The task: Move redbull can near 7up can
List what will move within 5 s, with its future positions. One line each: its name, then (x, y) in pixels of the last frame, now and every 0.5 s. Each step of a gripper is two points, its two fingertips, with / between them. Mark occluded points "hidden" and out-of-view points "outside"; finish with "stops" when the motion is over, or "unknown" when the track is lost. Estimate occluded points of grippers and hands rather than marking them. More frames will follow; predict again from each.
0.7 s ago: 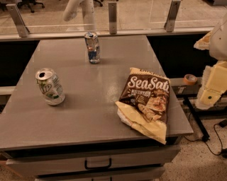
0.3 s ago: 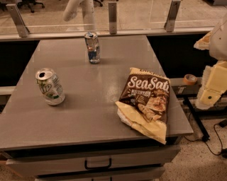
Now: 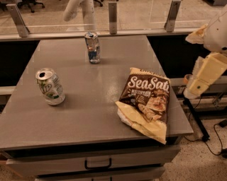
Red Bull can: (93, 48) (93, 48) (93, 48) (93, 48) (93, 48) (93, 48) (93, 48) (93, 46) (91, 40) (88, 34) (83, 35)
robot gripper: (188, 95)/(187, 39) (148, 74)/(160, 29) (114, 44)/(140, 9) (98, 38)/(125, 6) (90, 44)/(116, 16) (85, 52)/(110, 29) (81, 48)/(103, 31) (82, 48)/(93, 36) (81, 41)/(89, 33) (77, 35)/(85, 28) (71, 37)/(79, 29)

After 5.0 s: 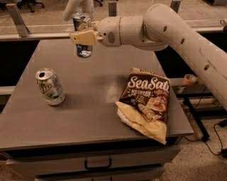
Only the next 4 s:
Red Bull can: (83, 35) (75, 50) (70, 65) (74, 77) (75, 84) (75, 89) (76, 90) stops
robot gripper: (71, 37)/(79, 29) (62, 52)/(71, 43) (56, 67)/(65, 58) (60, 80)/(69, 69) (55, 95)/(72, 71) (49, 107)/(77, 69) (53, 106)/(84, 65) (63, 102)/(96, 59) (81, 97)/(120, 51)

